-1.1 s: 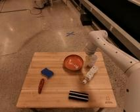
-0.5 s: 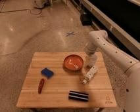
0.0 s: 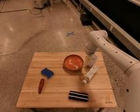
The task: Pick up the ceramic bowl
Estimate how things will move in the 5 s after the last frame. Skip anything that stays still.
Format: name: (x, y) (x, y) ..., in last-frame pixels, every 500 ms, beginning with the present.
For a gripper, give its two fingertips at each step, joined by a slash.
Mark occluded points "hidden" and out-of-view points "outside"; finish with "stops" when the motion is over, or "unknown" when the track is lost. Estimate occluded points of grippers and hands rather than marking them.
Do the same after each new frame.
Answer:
orange ceramic bowl: (74, 63) (74, 63) (74, 63) (74, 63) (74, 63) (74, 63) (74, 63) (74, 63) (73, 62) (71, 60) (70, 58)
robot's right gripper: (85, 63)/(81, 51) (85, 63)/(81, 51) (85, 63)/(81, 51) (82, 67)/(77, 55) (81, 71)/(75, 60) (81, 74)/(75, 63) (79, 74)/(74, 66) (76, 71)/(75, 70) (75, 69)/(74, 68) (73, 65)/(73, 64) (73, 63)/(73, 62)

